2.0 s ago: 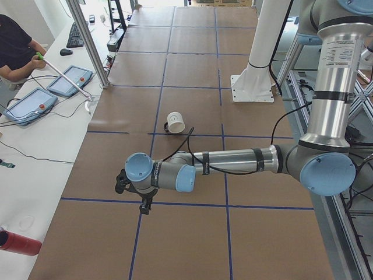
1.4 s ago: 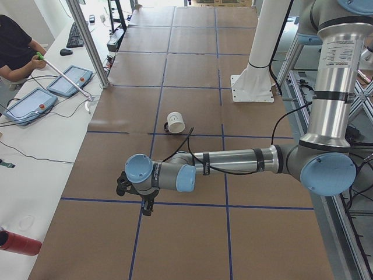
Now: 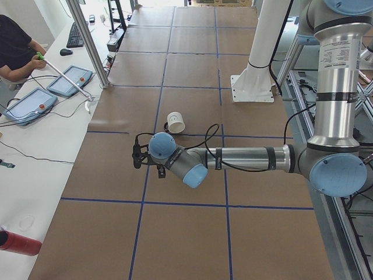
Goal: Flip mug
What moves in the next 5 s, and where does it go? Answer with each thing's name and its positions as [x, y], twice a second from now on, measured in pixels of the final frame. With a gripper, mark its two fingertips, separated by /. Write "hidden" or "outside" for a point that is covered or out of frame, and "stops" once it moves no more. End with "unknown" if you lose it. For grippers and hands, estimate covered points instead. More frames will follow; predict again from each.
white mug with black handle: [175, 123] [175, 123] [175, 123] [175, 122] [175, 121] [175, 120] [174, 116] [171, 105] [169, 93] [169, 86] [170, 80]
black robot gripper: [161, 178]/[162, 174] [165, 161]/[166, 156] [169, 143]/[169, 139] [173, 128]/[173, 124] [174, 126]/[174, 123] [175, 124]/[175, 121] [175, 120]/[175, 117] [173, 107]/[173, 105] [170, 95]/[170, 93] [170, 86]/[170, 83] [173, 78]/[172, 75]

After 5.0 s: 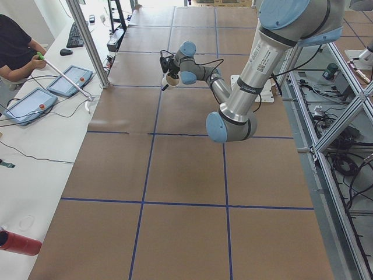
black robot gripper: [173, 78]/[172, 75] [174, 76]/[173, 74] [175, 75]/[175, 72] [175, 76]/[175, 73] [176, 77]/[176, 74] [175, 75]/[175, 72] [171, 69]/[171, 66] [168, 62]/[168, 60] [155, 71]/[156, 68] [139, 109]/[140, 106] [129, 146]/[131, 142]

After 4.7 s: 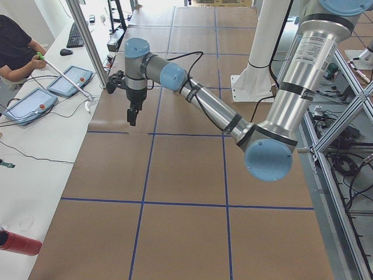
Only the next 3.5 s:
black robot gripper: [132, 126]/[133, 123] [128, 161]/[129, 157] [124, 195]/[125, 191] [120, 225]/[122, 220] [119, 222]/[121, 217] [121, 221]/[122, 216] [122, 220]/[124, 216] [124, 220]/[125, 215]

